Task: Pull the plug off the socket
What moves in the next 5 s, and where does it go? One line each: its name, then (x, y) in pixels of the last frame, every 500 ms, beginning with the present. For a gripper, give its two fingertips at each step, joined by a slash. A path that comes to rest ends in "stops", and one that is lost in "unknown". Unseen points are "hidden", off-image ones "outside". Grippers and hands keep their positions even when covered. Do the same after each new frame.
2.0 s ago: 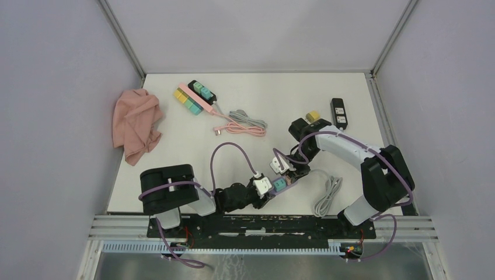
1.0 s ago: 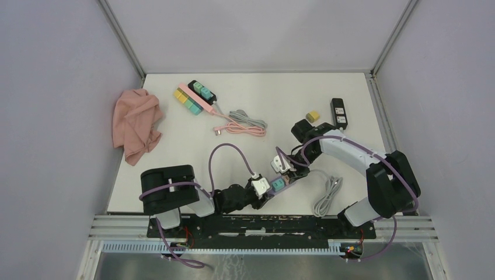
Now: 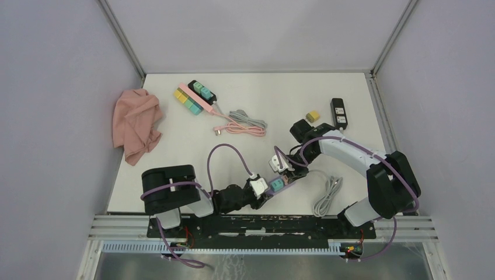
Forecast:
pink plug: (286, 179) (286, 179) (286, 177) (289, 170) (302, 144) (319, 140) (325, 138) (326, 138) hidden hidden hidden
robot's right gripper: (288, 182)/(284, 177) (287, 183)/(284, 177) (287, 180)/(284, 174) (289, 180)/(286, 174) (301, 142)/(303, 138) (322, 134)/(326, 134) (323, 132)/(334, 132) (315, 129)/(324, 119) (296, 167)/(291, 146) (294, 184)/(285, 163) (290, 188)/(280, 168)

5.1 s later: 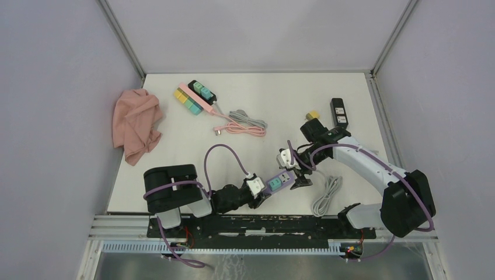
teal plug: (275, 183) (275, 183) (275, 184) (275, 185) (274, 185) (274, 185) (273, 186) (275, 186) (277, 186) (278, 188) (281, 170)
robot's right gripper: (290, 188)/(280, 168) (289, 190)/(278, 170) (287, 191)/(276, 172) (280, 192)/(272, 179) (275, 187)/(272, 182) (277, 185)/(275, 180) (274, 187)/(271, 182) (276, 189)/(273, 184) (279, 186)/(276, 181) (277, 191)/(274, 186) (282, 175)/(280, 170)

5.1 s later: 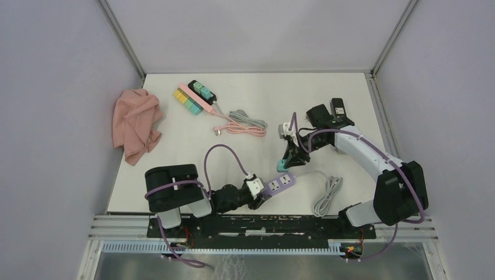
teal plug: (282, 166) (305, 142) (310, 135) stops
purple power strip: (275, 186) (275, 186) (275, 186) (275, 186) (274, 186) (274, 186) (274, 186) (274, 187) (275, 186) (276, 158) (277, 130)
robot's left gripper: (266, 185)/(272, 195) (266, 185)/(271, 195) (265, 185)/(271, 195) (265, 185)/(271, 195) (264, 182)/(272, 198) (264, 173)/(275, 192) (243, 157)/(257, 172) (225, 146)/(240, 150) (220, 150)/(234, 154) (219, 154)/(233, 157) (219, 157)/(233, 160)
robot's right gripper: (284, 166)/(283, 160) (309, 133)/(313, 132) (311, 131)/(315, 131) (309, 129)/(317, 130) (308, 122)/(317, 117) (302, 143)/(308, 122) (292, 183)/(281, 162) (279, 197)/(267, 177) (275, 193)/(268, 181) (274, 186)/(269, 175) (276, 140)/(278, 129)

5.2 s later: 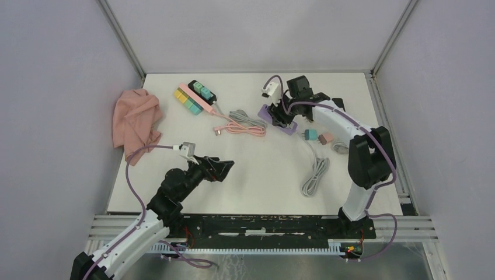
purple power strip: (278, 120) (283, 104) (287, 104) (290, 105) stops
robot's left gripper: (219, 158)/(232, 161) (218, 158)/(232, 161) (218, 159)/(232, 161) (222, 148)/(236, 149) (228, 134)/(240, 132) (214, 136)/(229, 126) (205, 115)/(223, 106) (207, 115)/(219, 109) (206, 112)/(218, 105) (206, 115)/(214, 110) (208, 111)/(214, 107)
robot's right gripper: (274, 123)/(280, 114) (278, 101)/(288, 97) (284, 101)/(301, 94) (294, 113)/(306, 98) (306, 126)/(315, 118) stops

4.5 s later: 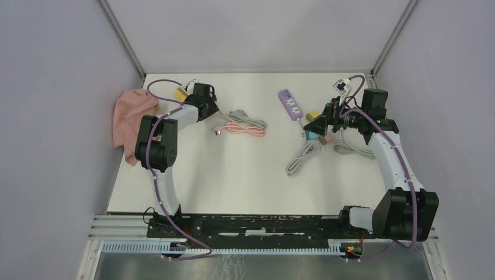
pink power strip with colourful plugs: (193, 99) (195, 98) (194, 101) (196, 112) (213, 129) (230, 138) (243, 143) (242, 146) stops
robot's left gripper: (206, 114)/(214, 109) (208, 111)/(214, 107) (206, 113)/(212, 110) (200, 124)/(206, 121) (213, 145)/(220, 143) (230, 164)/(236, 165) (236, 164)/(248, 170) (240, 154)/(260, 160) (223, 150)/(239, 148) (225, 158)/(237, 151) (232, 172)/(245, 166)

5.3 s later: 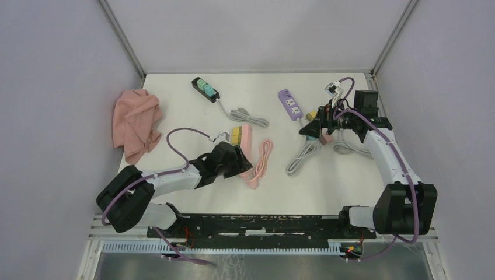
pink power strip with colourful plugs: (242, 149) (236, 135) (224, 106) (231, 108) (260, 149) (267, 158) (270, 163) stops
robot's left gripper: (238, 170)/(251, 165) (234, 163)/(240, 163) (198, 117)/(205, 119) (225, 140)/(229, 145) (240, 163)/(243, 169) (241, 170)/(246, 182) (244, 168)/(255, 186) (242, 166)/(255, 184) (245, 162)/(255, 175) (248, 169)/(256, 179) (248, 173)/(254, 181)

